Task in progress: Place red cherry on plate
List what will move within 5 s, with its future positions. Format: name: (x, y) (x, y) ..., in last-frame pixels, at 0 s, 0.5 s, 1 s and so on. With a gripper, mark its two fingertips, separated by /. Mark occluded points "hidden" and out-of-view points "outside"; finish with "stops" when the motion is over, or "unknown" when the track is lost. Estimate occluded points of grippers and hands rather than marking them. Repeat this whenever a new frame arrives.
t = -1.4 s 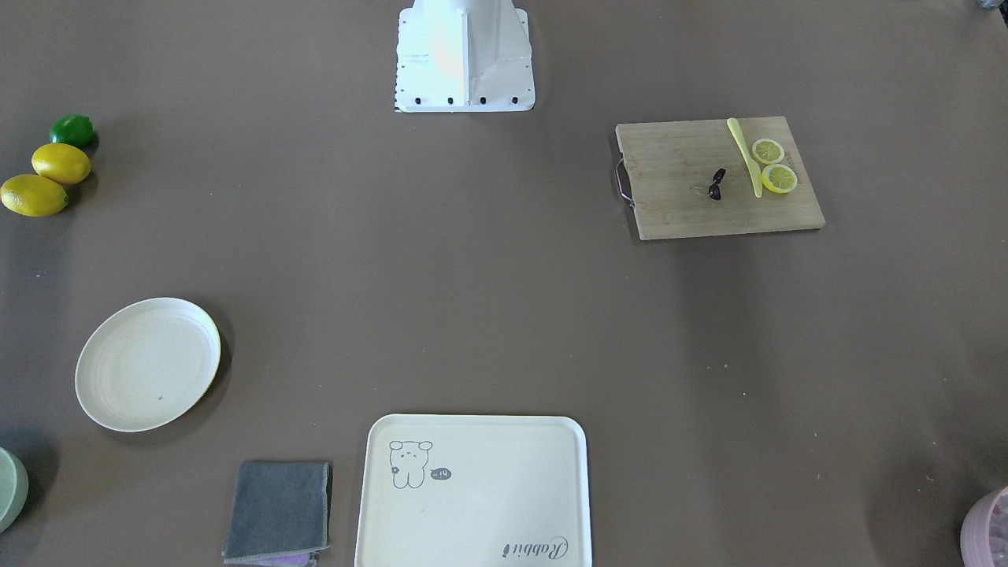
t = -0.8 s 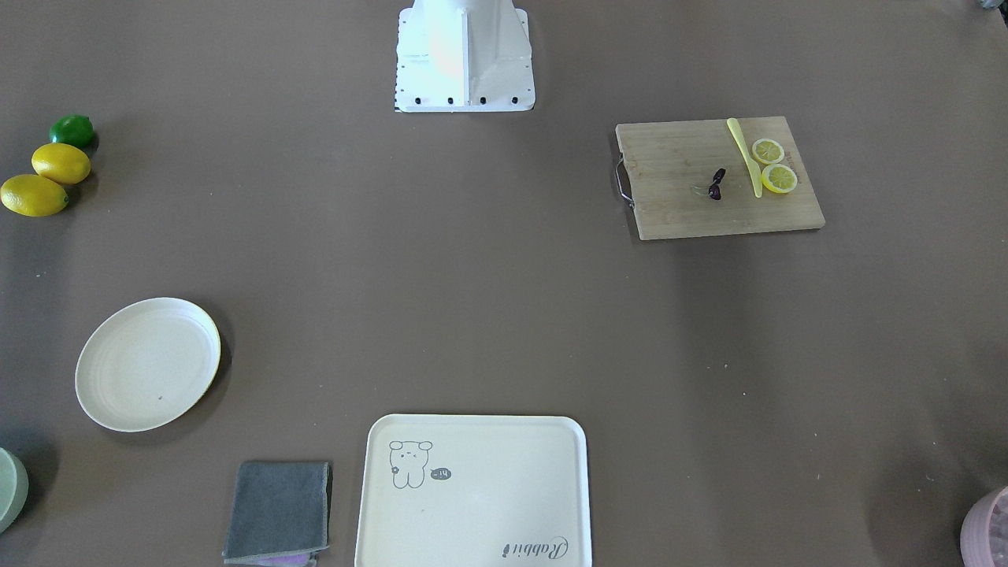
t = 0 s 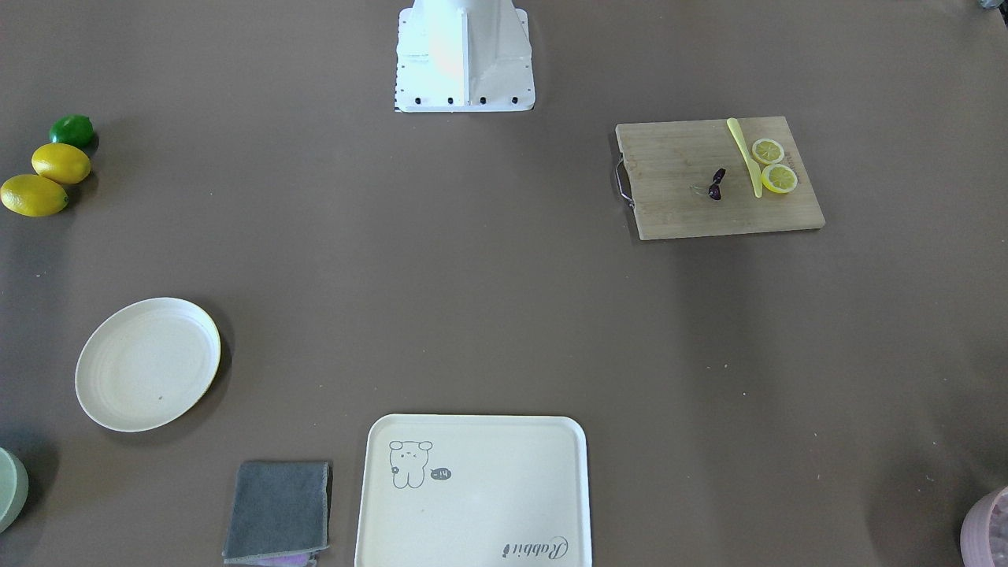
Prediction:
white round plate: (148, 364) (148, 364) (148, 364) (148, 364) (148, 364) (148, 364) (148, 364) (149, 364) (149, 364) (158, 365) (176, 367)
robot's right gripper: outside outside outside outside outside outside outside (86, 350)/(24, 353) (130, 349)/(73, 350) (119, 352)/(98, 352) (118, 356)/(114, 356)

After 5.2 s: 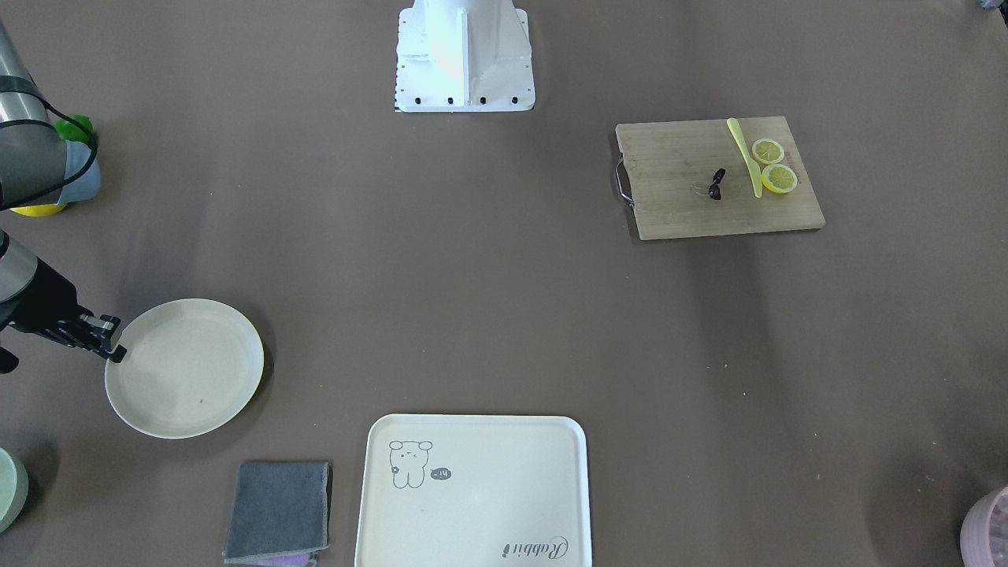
white round plate: (184, 369) (323, 344) (454, 319) (486, 291) (476, 287) stops
robot's left gripper: outside outside outside outside outside outside outside outside/(964, 250) (888, 210)/(832, 195) (800, 190)/(746, 171) (759, 180)/(713, 161)
robot's right gripper: (122, 358)/(119, 358) (211, 361)/(209, 360) (390, 322)/(388, 322) (428, 293)/(426, 293) (419, 289)/(416, 289) (428, 283)/(409, 285) (436, 268)/(383, 272) (388, 289)/(331, 290) (271, 317)/(213, 317) (186, 330)/(127, 331) (171, 335)/(111, 335)

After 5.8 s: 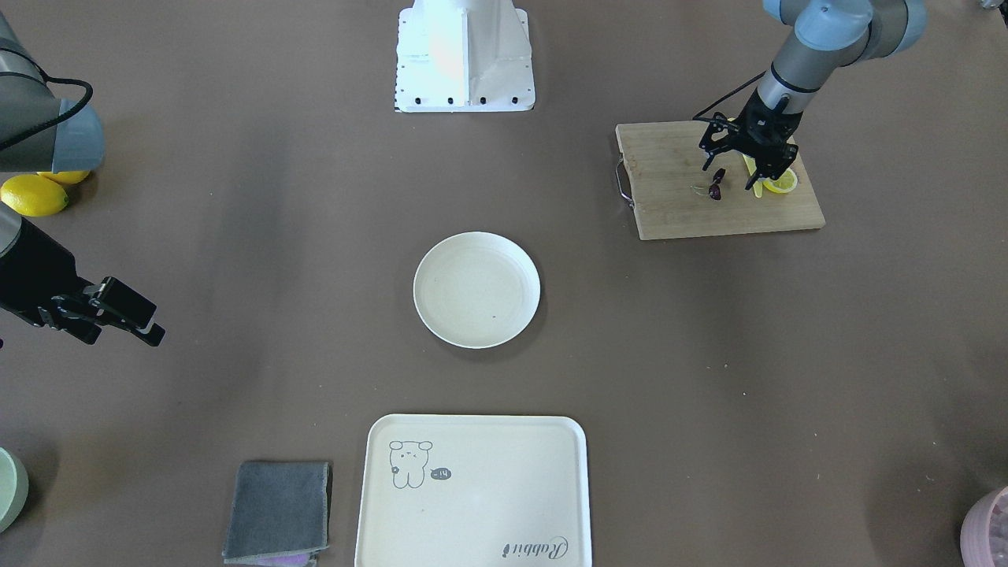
dark red cherry pair: (715, 184) (715, 184) (715, 184) (713, 183) (713, 184) (719, 196) (609, 222) (499, 248) (479, 268) (477, 286) (477, 288)
robot's left gripper: (747, 186)/(708, 169) (743, 188)/(706, 170) (740, 187)/(708, 171) (720, 180)/(715, 177) (721, 176)/(716, 174) (721, 202)/(716, 199) (637, 232)/(631, 230) (501, 235)/(495, 234) (482, 273)/(476, 272) (492, 276)/(469, 272) (586, 305)/(527, 299)
robot's right gripper: (160, 341)/(99, 339) (157, 339)/(97, 337) (156, 339)/(96, 337) (153, 340)/(93, 337) (154, 335)/(93, 334) (157, 332)/(97, 332) (156, 332)/(96, 332) (156, 332)/(95, 331) (156, 331)/(96, 331) (157, 330)/(96, 330) (138, 332)/(75, 330)

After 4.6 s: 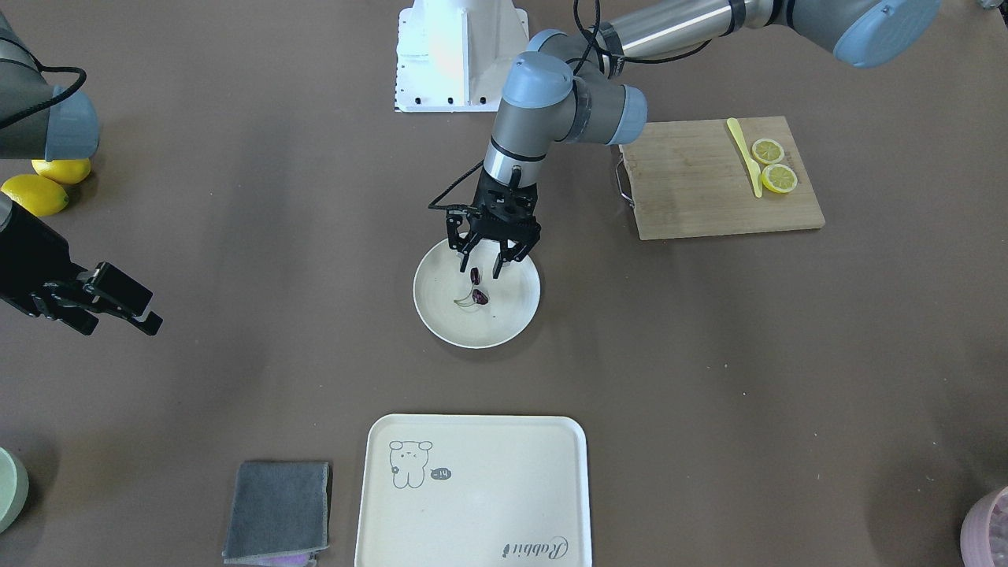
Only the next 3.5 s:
robot's left gripper: (496, 277)/(467, 271) (602, 311)/(542, 305) (770, 347)/(702, 344) (947, 344)/(872, 343) outside outside outside outside
robot's right gripper: (157, 330)/(97, 330) (130, 333)/(66, 330) outside outside outside stops

